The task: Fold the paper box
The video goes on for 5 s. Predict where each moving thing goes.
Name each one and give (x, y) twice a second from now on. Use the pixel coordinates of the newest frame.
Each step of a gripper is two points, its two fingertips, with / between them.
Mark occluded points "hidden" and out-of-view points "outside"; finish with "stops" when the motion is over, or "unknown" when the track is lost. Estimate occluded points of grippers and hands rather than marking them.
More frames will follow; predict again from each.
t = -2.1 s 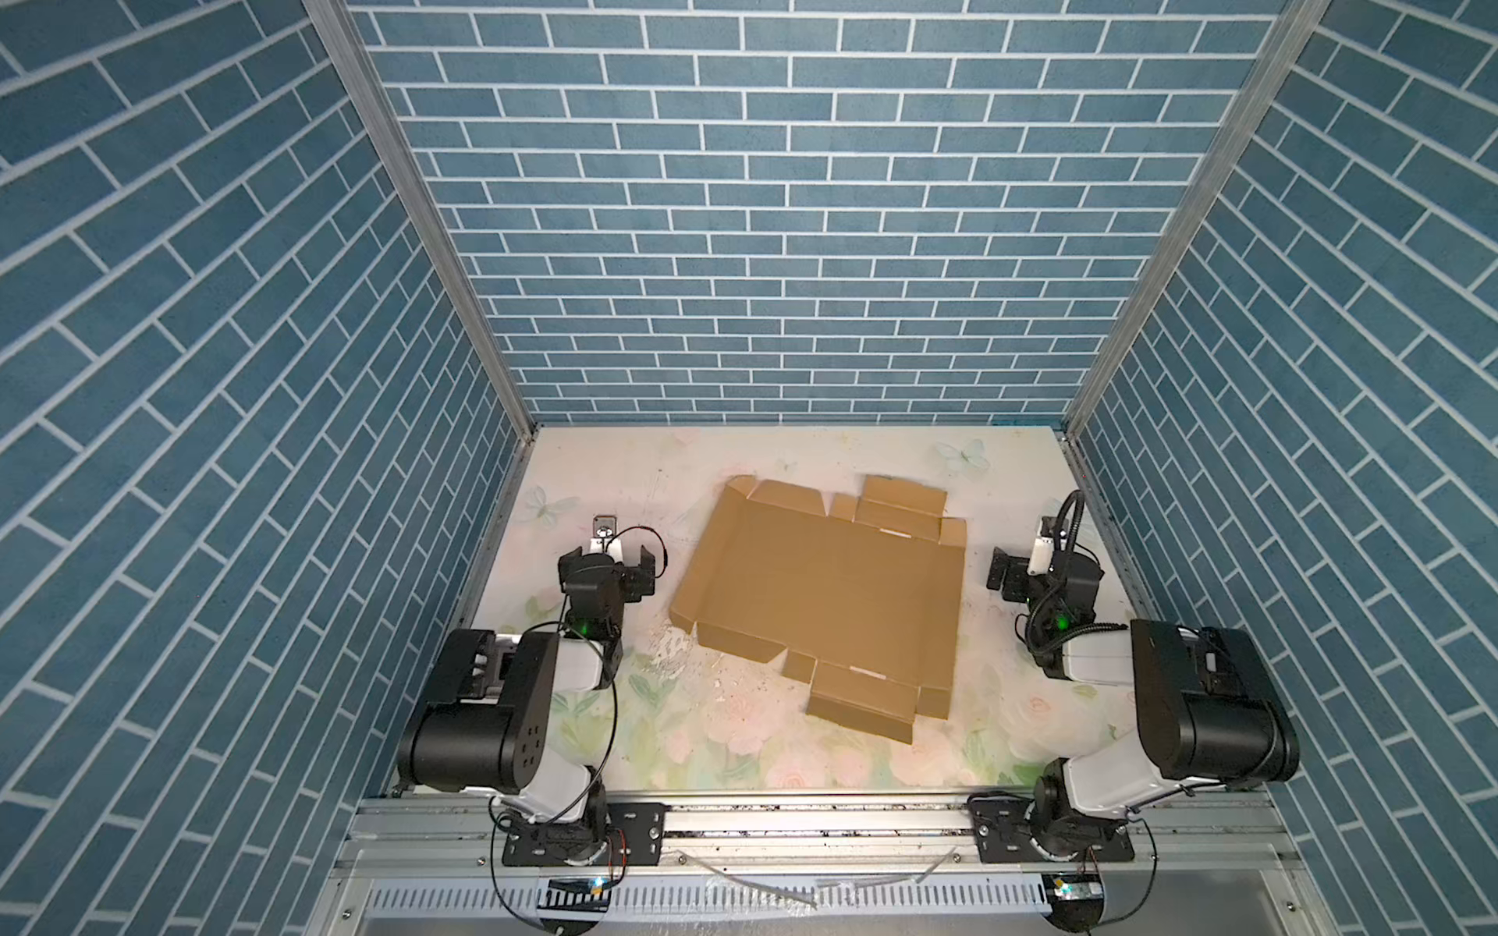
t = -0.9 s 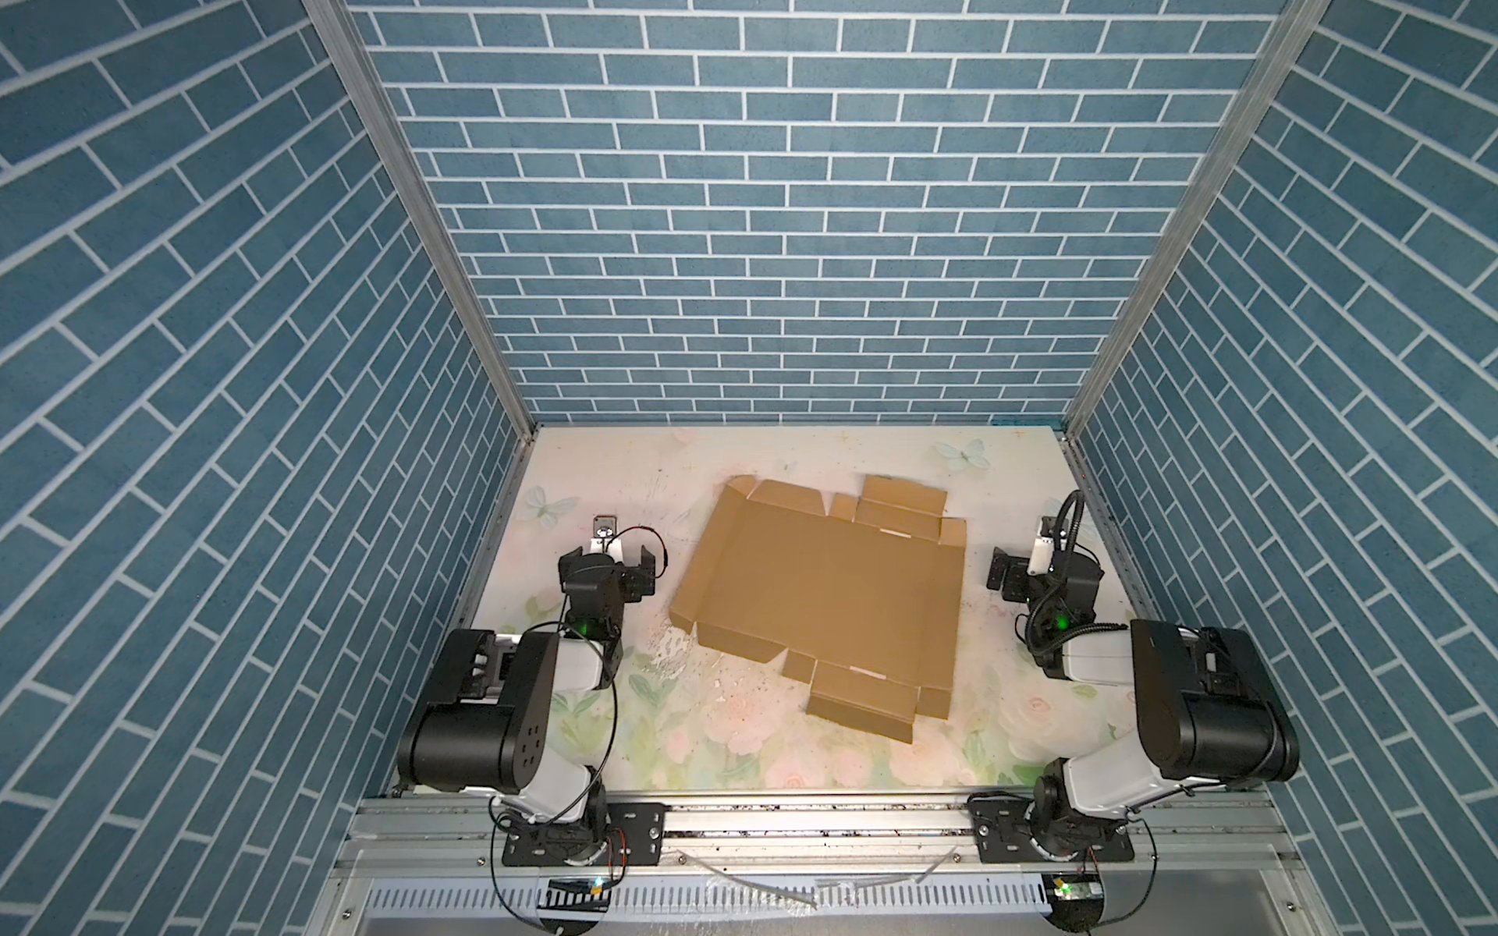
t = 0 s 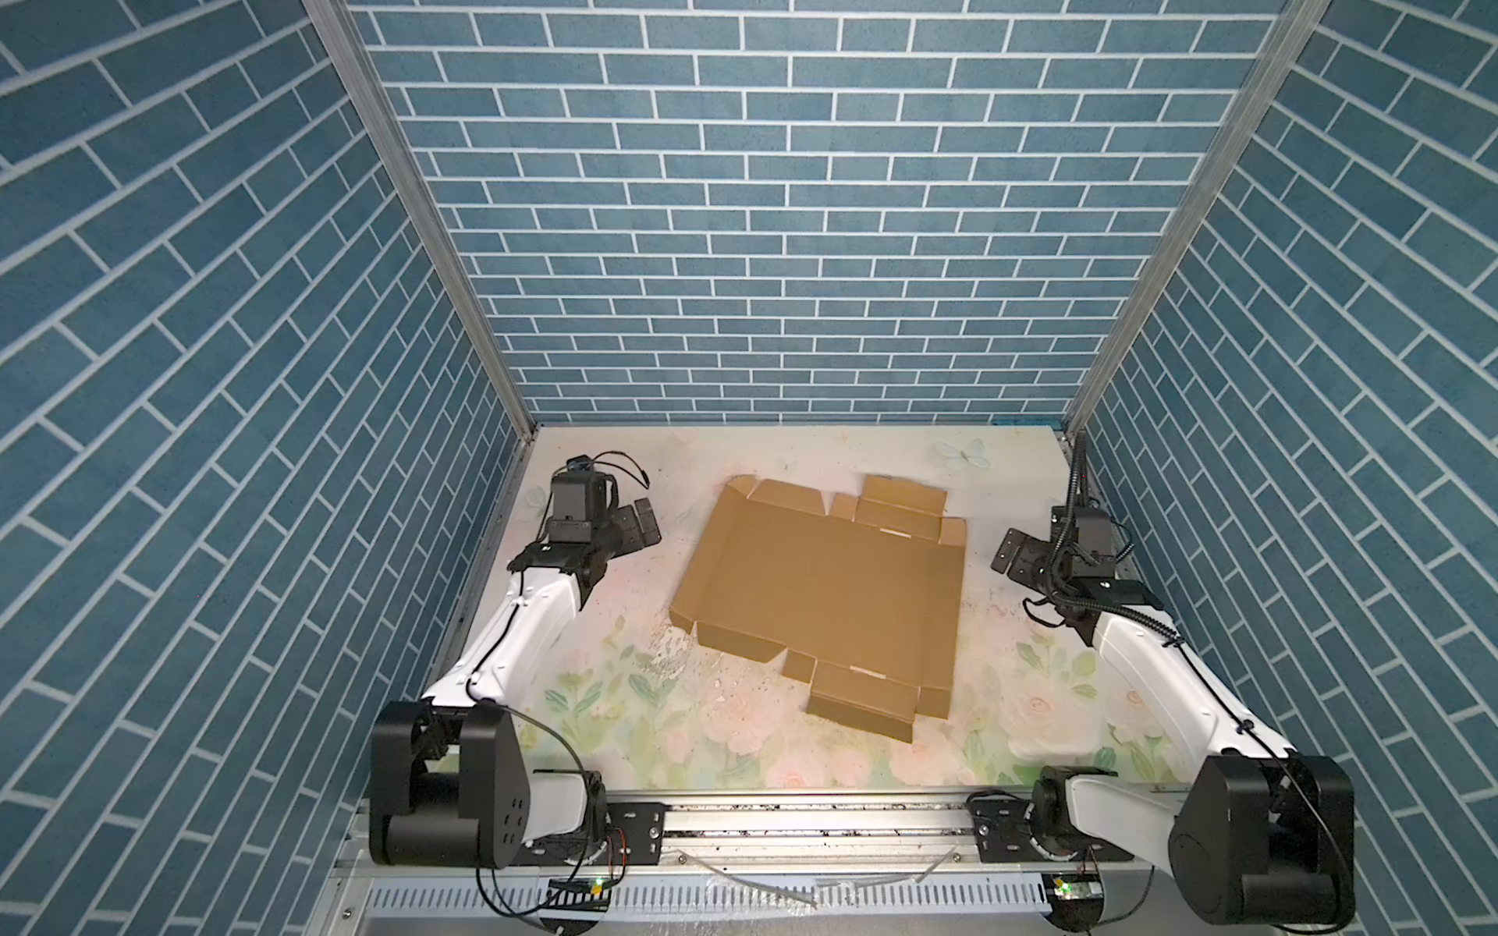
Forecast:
brown cardboard box: (824, 594) (824, 594) (824, 594) (824, 594) (824, 594) (829, 587) (831, 572) (816, 565) (811, 566) (821, 572) (824, 578)
robot's left gripper: (593, 531)/(648, 514) (683, 520)/(732, 515) (691, 539)/(739, 537) (698, 543)/(734, 541) (695, 539)/(725, 535) (707, 543)/(722, 541) (719, 538)/(719, 538) (685, 577)/(685, 577) (699, 614)/(699, 613) (694, 626)/(712, 610) (676, 613)/(703, 594)
robot's right gripper: (1006, 546)/(1062, 573) (975, 569)/(1029, 592) (964, 576)/(1014, 596) (959, 578)/(1007, 597) (954, 580)/(1001, 598) (953, 581)/(1000, 599) (951, 575)/(998, 593) (951, 557)/(998, 575) (943, 556)/(986, 580) (955, 588)/(996, 618) (957, 615)/(989, 645)

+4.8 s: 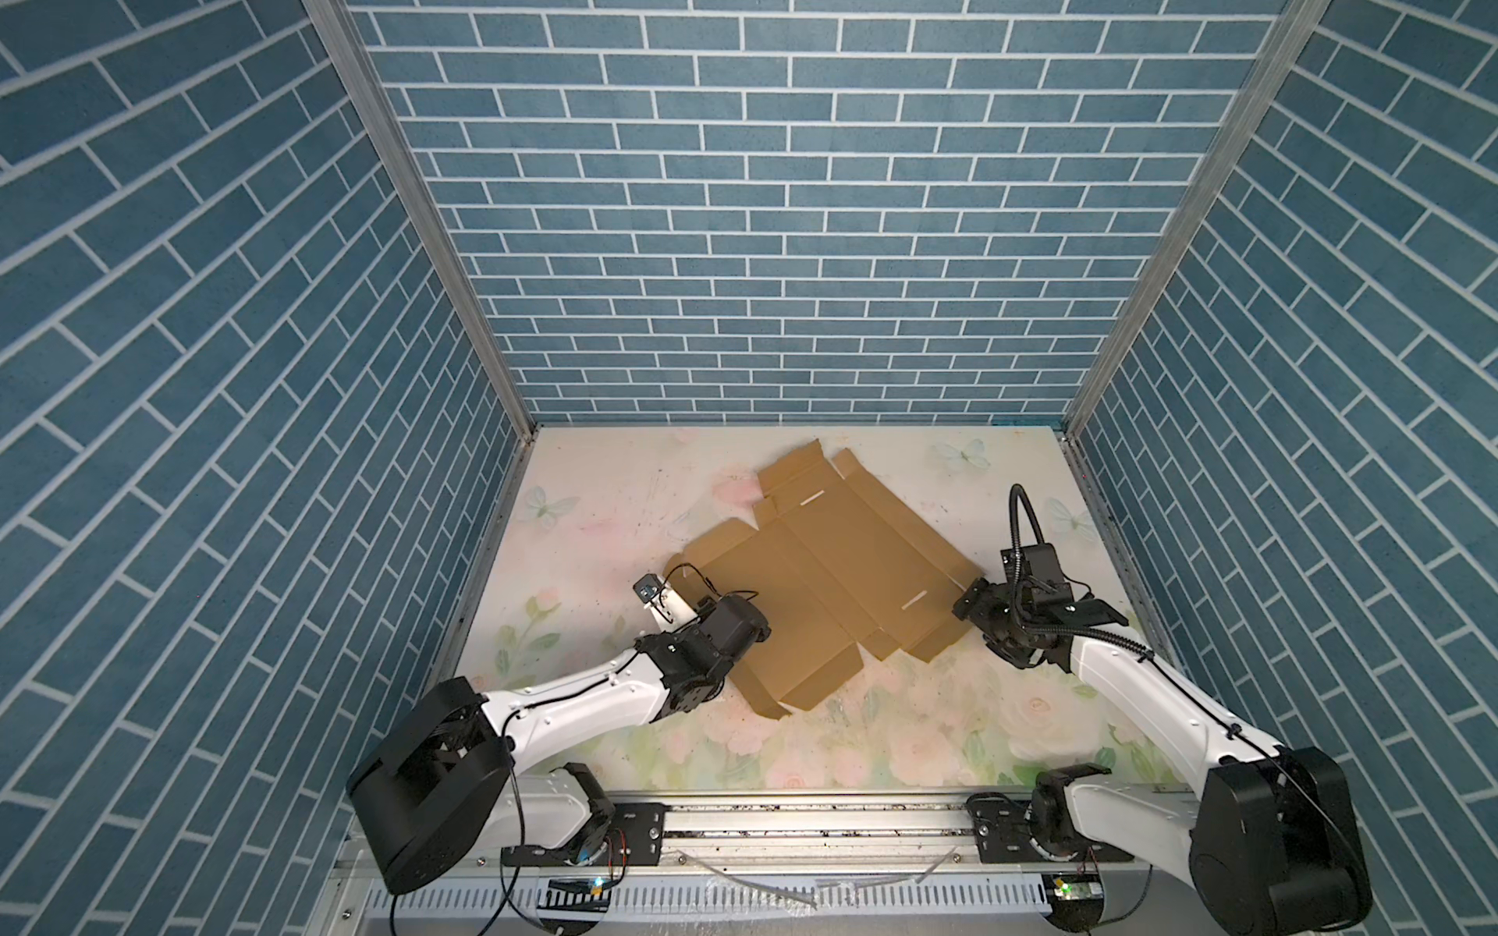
robot's left gripper: (684, 624)/(708, 603) (663, 589)/(692, 570) (686, 502)/(719, 491) (678, 501)/(714, 495) (678, 499)/(713, 493) (690, 492)/(710, 488) (697, 501)/(703, 500) (695, 500)/(695, 500) (689, 503)/(690, 503) (704, 517)/(704, 517) (714, 516)/(714, 516)
robot's right gripper: (957, 605)/(995, 638) (952, 619)/(970, 635) (951, 594)/(952, 595) (927, 544)/(928, 545) (915, 525)/(916, 525) (912, 521)/(912, 522) (911, 515)/(912, 516) (911, 515)/(918, 516) (920, 497)/(934, 497) (868, 458)/(885, 448) (840, 480)/(858, 458)

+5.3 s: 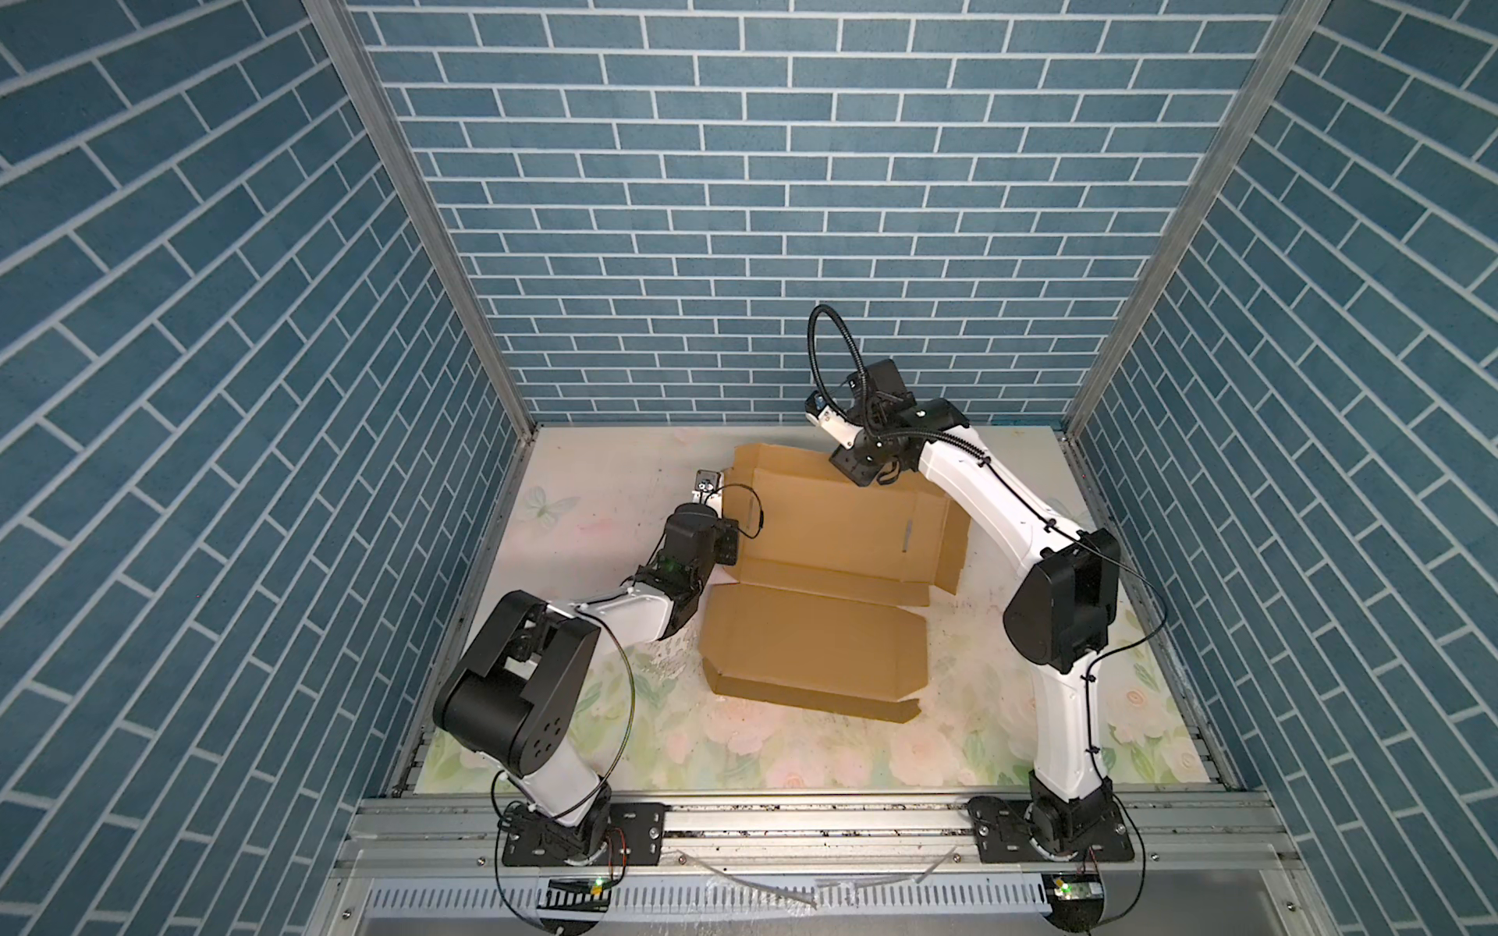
robot's left gripper: (720, 511)/(720, 512) (722, 511)/(722, 511) (721, 515)/(722, 515) (723, 512)/(724, 512) (724, 512)/(725, 512) (720, 511)/(730, 512) (701, 507)/(723, 510) (672, 517)/(703, 519) (680, 529)/(712, 532) (668, 527)/(697, 527) (685, 505)/(708, 505)
robot's right gripper: (839, 467)/(857, 443) (836, 482)/(852, 459) (839, 480)/(848, 466) (839, 489)/(846, 477) stops

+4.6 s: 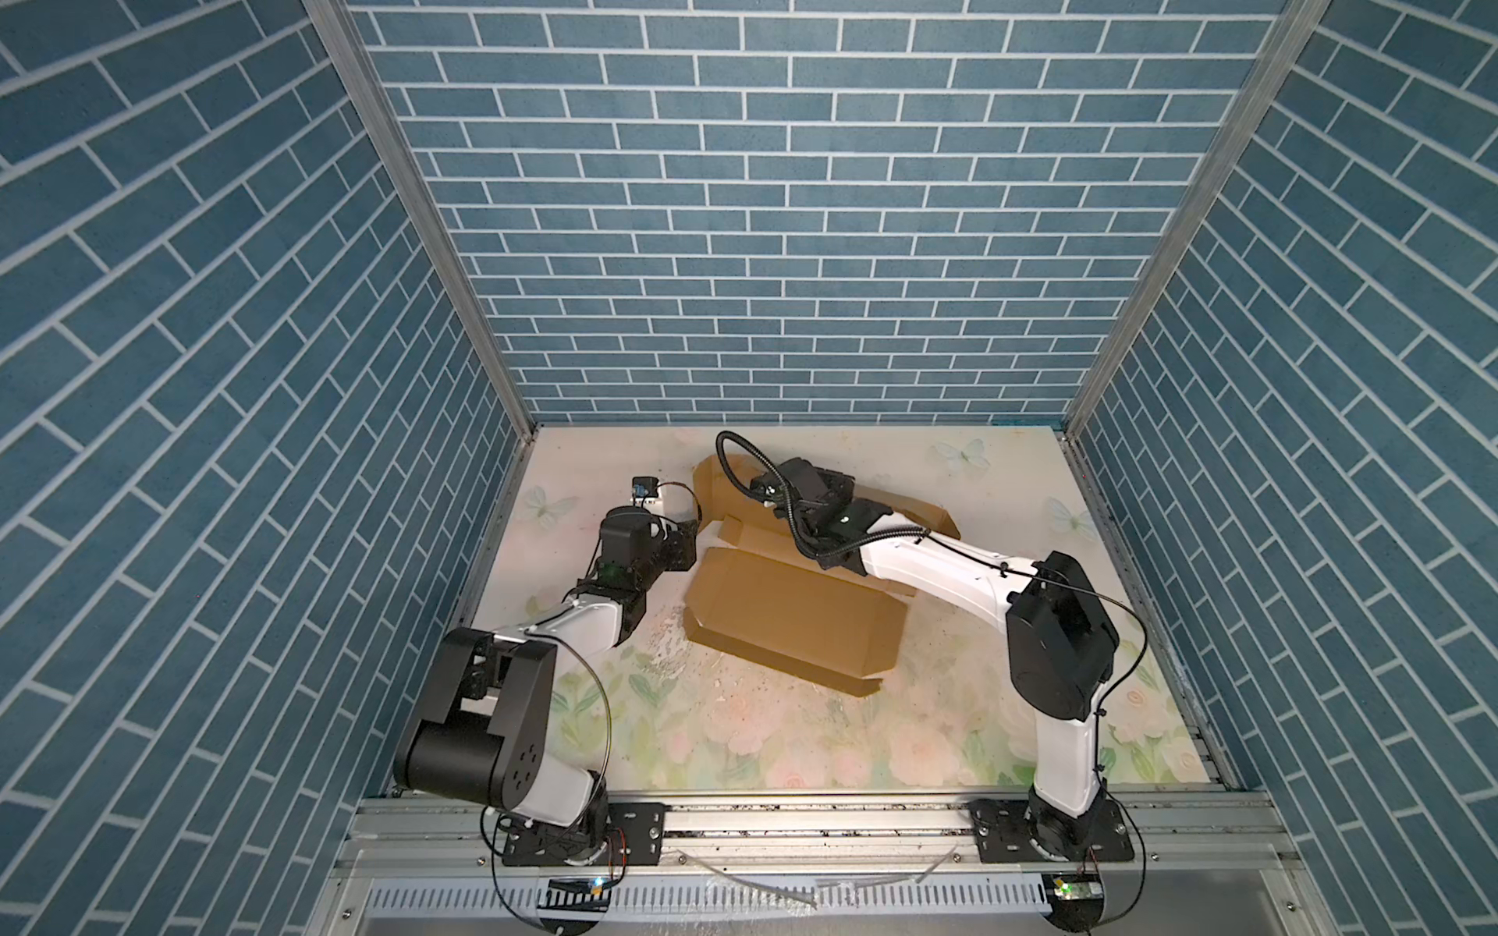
robot's left gripper: (667, 524)/(695, 524) (690, 507)/(711, 507) (711, 508)/(717, 508) (717, 510)/(717, 510) (725, 523)/(725, 523) (730, 533)/(730, 533) (728, 537)/(738, 538) (717, 540)/(733, 542) (670, 526)/(692, 527) (697, 510)/(716, 509) (721, 518)/(741, 521)

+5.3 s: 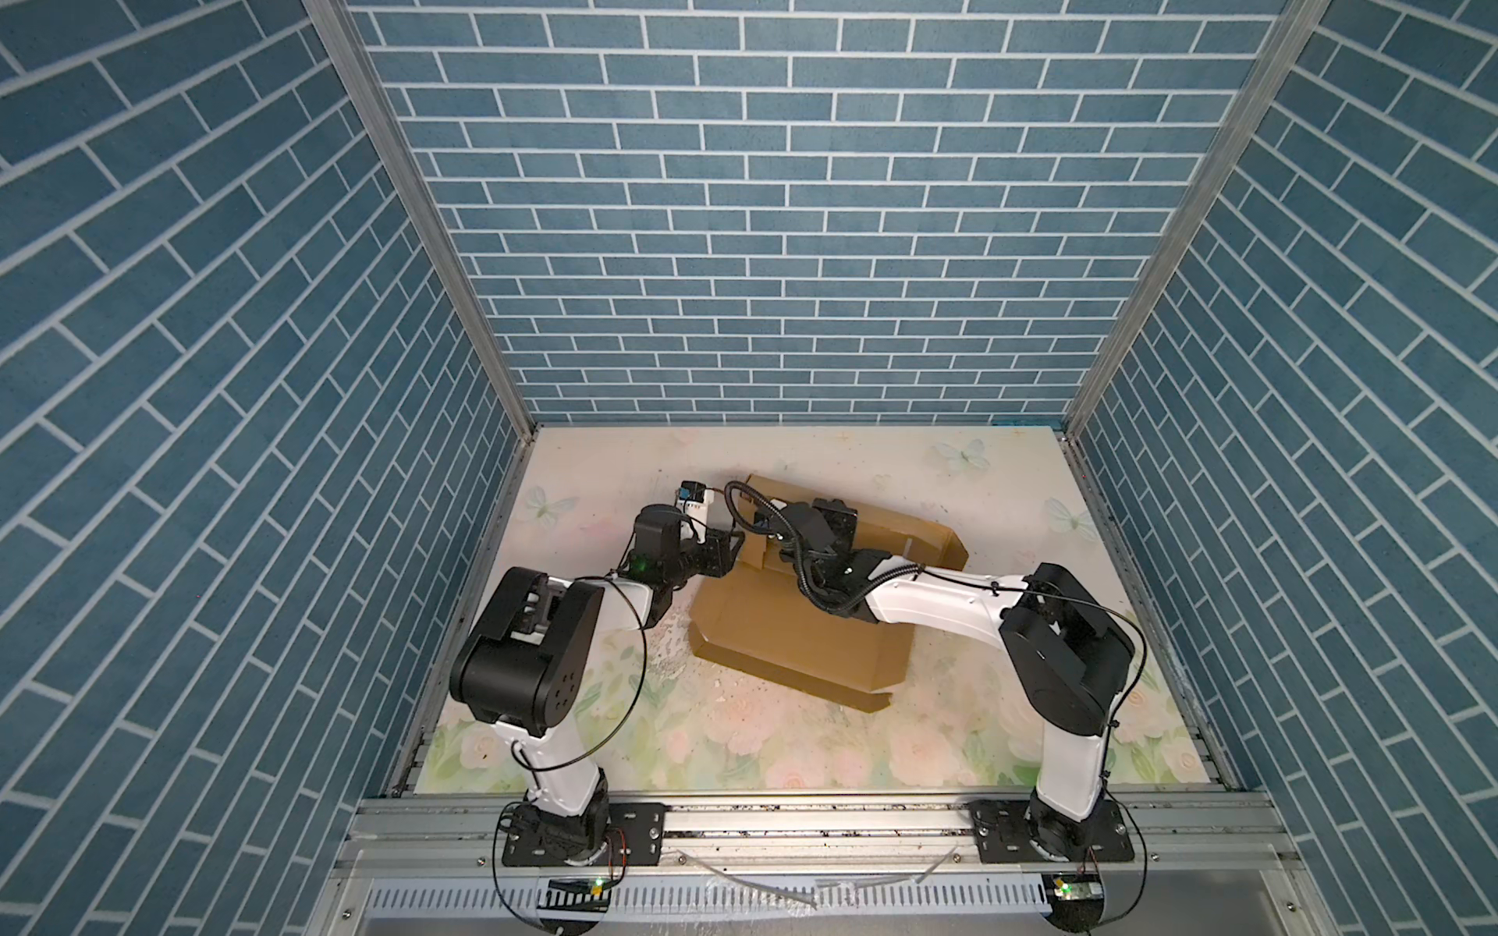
robot's right gripper: (837, 504)/(837, 502) (835, 504)/(835, 503) (835, 505)/(835, 504) (834, 505)/(835, 504) (838, 516)/(840, 502) (840, 502)/(854, 483) (807, 473)/(818, 467) (785, 490)/(792, 488) (770, 496)/(775, 494) stops

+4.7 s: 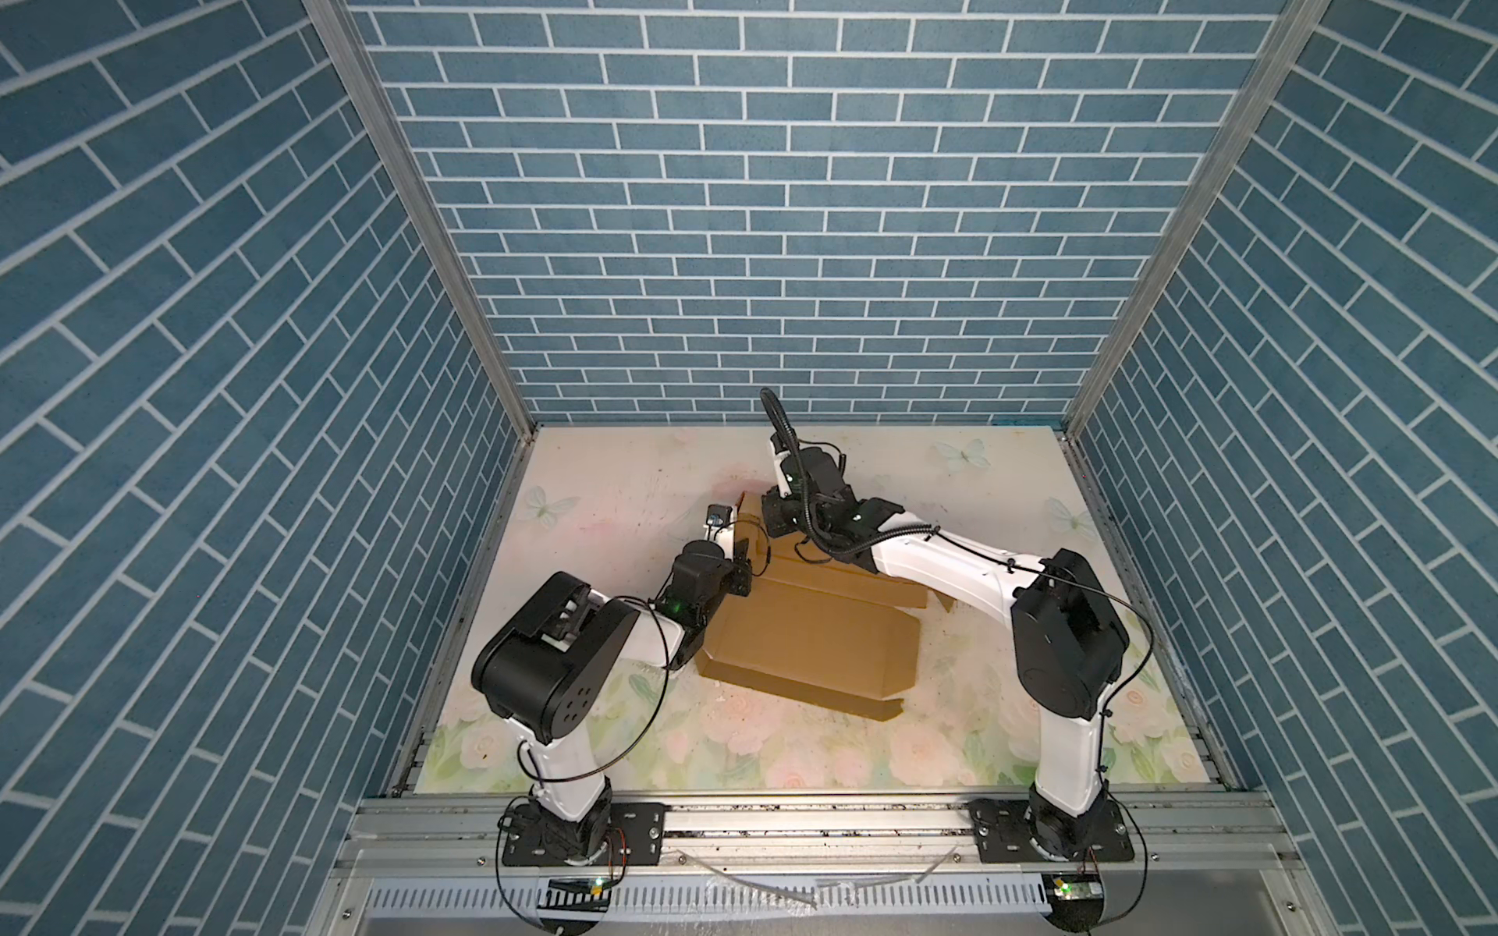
robot's left gripper: (734, 540)/(747, 542) (731, 537)/(746, 539) (735, 529)/(750, 531) (742, 522)/(744, 522) (740, 522)/(743, 522) (733, 522)/(749, 524) (734, 532)/(739, 532) (727, 532)/(729, 532) (712, 533)/(715, 533) stops
robot's right gripper: (767, 496)/(770, 495) (767, 495)/(770, 494) (767, 495)/(770, 494) (765, 495)/(768, 494) (763, 496)/(769, 494) (761, 500)/(770, 498) (780, 494)/(799, 489) (865, 487)/(892, 482) (894, 539)/(922, 537) (887, 559)/(918, 564) (875, 559)/(907, 566)

